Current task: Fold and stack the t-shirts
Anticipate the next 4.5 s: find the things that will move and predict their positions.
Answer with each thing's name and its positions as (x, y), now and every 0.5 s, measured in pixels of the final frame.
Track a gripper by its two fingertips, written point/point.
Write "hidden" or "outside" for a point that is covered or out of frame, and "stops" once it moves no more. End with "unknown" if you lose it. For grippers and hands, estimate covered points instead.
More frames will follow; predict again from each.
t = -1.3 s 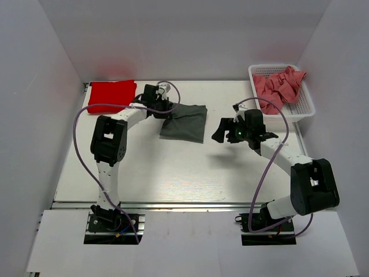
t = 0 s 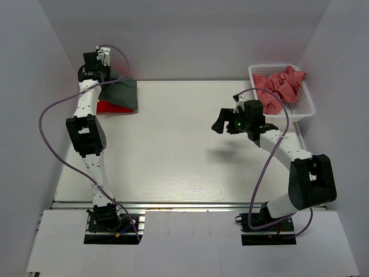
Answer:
robot's left gripper: (107, 80)/(107, 80) (89, 89)/(105, 88) (90, 90)/(106, 86) (91, 96)/(106, 93) (100, 99)/(104, 98) (101, 90)/(101, 90) (92, 88)/(104, 86) (87, 88)/(103, 83) (135, 109)/(152, 107) (154, 134)/(171, 136)
robot's right gripper: (213, 127)/(226, 126) (211, 126)/(225, 126) (212, 127)/(226, 127) (212, 128)/(226, 127) (212, 129)/(225, 129) (211, 131)/(224, 131) (210, 133)/(223, 134) (212, 128)/(226, 128) (218, 140)/(232, 140) (222, 147)/(236, 146)

